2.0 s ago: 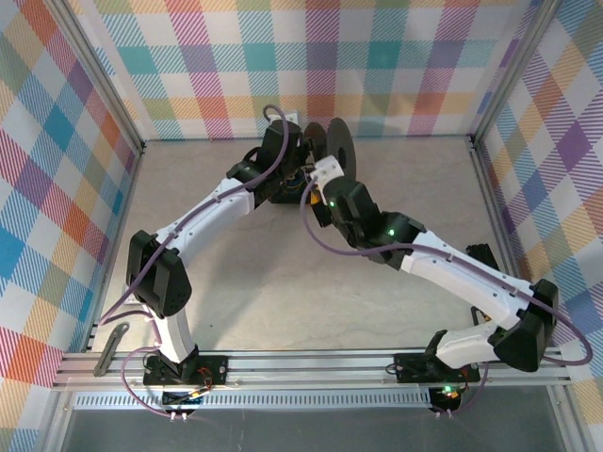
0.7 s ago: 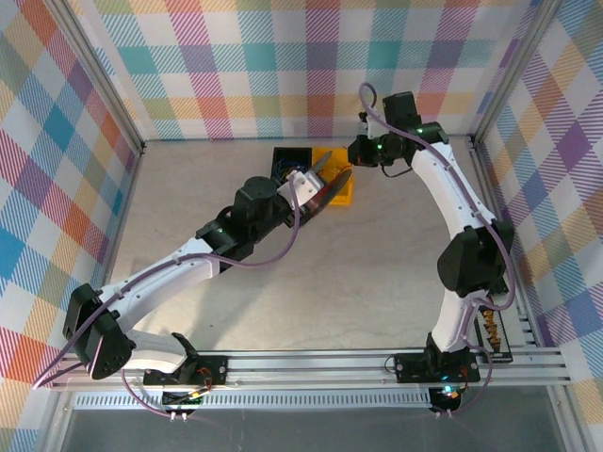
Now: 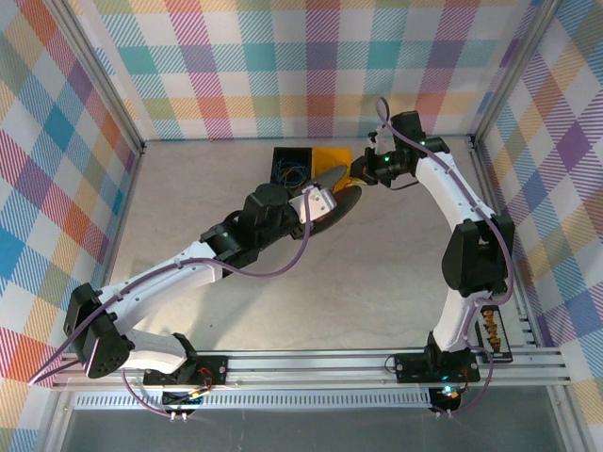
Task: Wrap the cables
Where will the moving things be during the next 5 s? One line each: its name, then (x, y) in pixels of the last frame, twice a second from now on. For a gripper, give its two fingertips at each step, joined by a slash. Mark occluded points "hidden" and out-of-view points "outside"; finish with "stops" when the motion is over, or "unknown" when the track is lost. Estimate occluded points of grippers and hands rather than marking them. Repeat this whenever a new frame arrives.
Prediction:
dark gray spool: (324, 199) (329, 200) (341, 226) (347, 232) (330, 194) (313, 189) (300, 185) (300, 186) (302, 188) (308, 198) (314, 208)
thin red cable: (333, 193) (341, 192) (346, 226) (341, 246) (327, 208) (313, 205) (302, 202) (303, 205) (305, 206) (315, 199) (324, 192)
robot's left gripper: (321, 196)/(322, 198) (328, 201)/(329, 203) (348, 235)/(348, 237) (350, 227)/(350, 229) (303, 153)/(305, 154) (296, 167)/(298, 167) (294, 168)/(296, 168) (295, 168)/(296, 169) (297, 175)/(299, 175) (295, 184)/(297, 185) (309, 199)/(311, 200)
robot's right gripper: (353, 174)/(353, 174) (356, 176)/(356, 176) (398, 157)/(398, 157) (407, 154)/(408, 155) (369, 169)/(397, 167) (317, 227)/(337, 203) (308, 225)/(322, 209) (316, 214)/(316, 213) (313, 211)/(314, 211) (336, 180)/(337, 180) (362, 157)/(363, 157)

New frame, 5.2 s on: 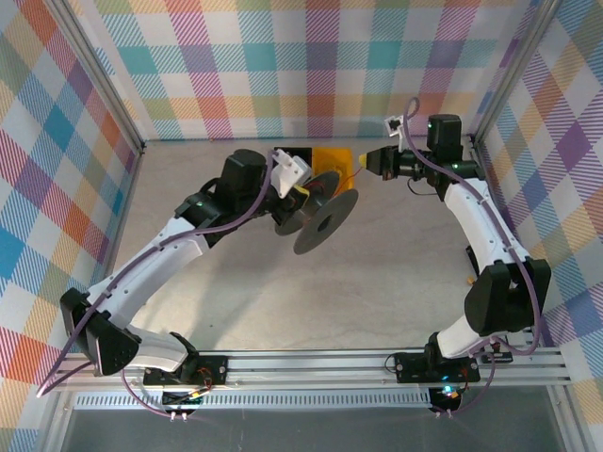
dark gray spool: (317, 212) (323, 206) (332, 181) (332, 173) (330, 169) (330, 170) (331, 176) (328, 173) (325, 168) (319, 175) (313, 185)
thin red cable: (328, 189) (316, 178) (307, 152) hidden (305, 132) (305, 133) hidden hidden (293, 132) (292, 139) (291, 148)
robot's left gripper: (307, 192)/(308, 193) (306, 182)/(307, 184) (303, 159)/(304, 160) (308, 151)/(308, 152) (302, 143)/(302, 144) (303, 140)/(304, 140) (303, 147)/(304, 147) (302, 149)/(303, 150) (290, 135)/(290, 135) (293, 142)/(294, 142) (285, 152)/(286, 153)
robot's right gripper: (363, 157)/(364, 157) (363, 165)/(363, 165) (372, 164)/(372, 164) (363, 167)/(363, 167) (349, 169)/(349, 169) (343, 177)/(343, 176) (355, 184)/(357, 179) (361, 181)/(362, 175) (375, 167)/(378, 166) (372, 171)/(379, 168) (369, 175)/(383, 166)

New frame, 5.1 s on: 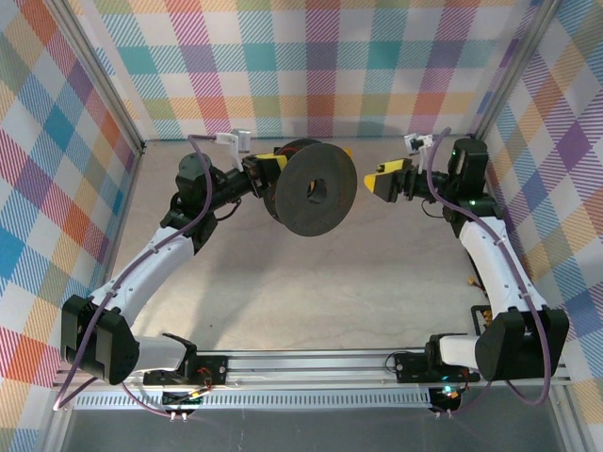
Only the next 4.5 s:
dark gray spool: (312, 187) (318, 197) (319, 202) (321, 207) (317, 244) (311, 244) (305, 245) stops
thin red cable: (290, 150) (299, 158) (305, 158) (306, 165) hidden hidden hidden hidden hidden hidden
robot's left gripper: (286, 156)/(287, 156) (299, 165)/(299, 166) (298, 157)/(302, 162) (249, 120)/(273, 132) (214, 171)/(251, 176) (207, 197)/(244, 201) (197, 211)/(233, 211) (183, 230)/(218, 228) (185, 225)/(218, 222) (185, 221)/(218, 218)
robot's right gripper: (364, 178)/(376, 167) (345, 191)/(349, 180) (346, 194)/(346, 193) (346, 200)/(346, 199) (333, 229)/(334, 229) (323, 233)/(329, 237) (344, 216)/(371, 216) (387, 229)/(419, 222) (402, 217)/(433, 217) (401, 216)/(432, 215)

